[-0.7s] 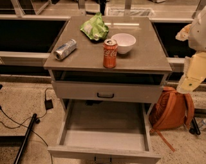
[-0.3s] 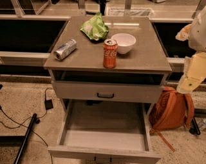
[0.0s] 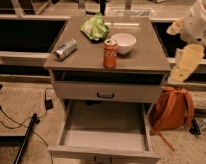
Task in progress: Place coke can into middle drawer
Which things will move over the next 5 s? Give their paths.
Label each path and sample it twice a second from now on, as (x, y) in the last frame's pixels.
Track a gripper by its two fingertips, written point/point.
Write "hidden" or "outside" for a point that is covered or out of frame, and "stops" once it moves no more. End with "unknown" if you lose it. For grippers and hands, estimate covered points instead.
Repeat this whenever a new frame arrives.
red coke can: (110, 53) (110, 53) (110, 53) (110, 53) (109, 54) (108, 55) (108, 57) (116, 66) (118, 74) (119, 83) (122, 95)
robot gripper: (172, 82)/(168, 32) (146, 68)/(143, 26) (128, 62)/(127, 26) (116, 61)/(117, 30) (108, 59)/(109, 37) (101, 57)/(103, 43) (102, 59)/(101, 47) (111, 69)/(109, 55) (113, 78)/(111, 63) (114, 88)/(112, 73) (118, 102)/(117, 86)

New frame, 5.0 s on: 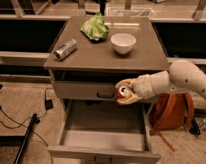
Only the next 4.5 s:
red coke can: (122, 95) (124, 101) (130, 115) (135, 127) (135, 130) (131, 131) (129, 131) stops
robot gripper: (118, 102)/(117, 86) (120, 108)/(118, 93) (127, 121)/(124, 107) (132, 133)/(129, 119) (131, 136)/(129, 123) (128, 136)/(126, 123) (126, 137)/(124, 124) (125, 137)/(123, 124) stops

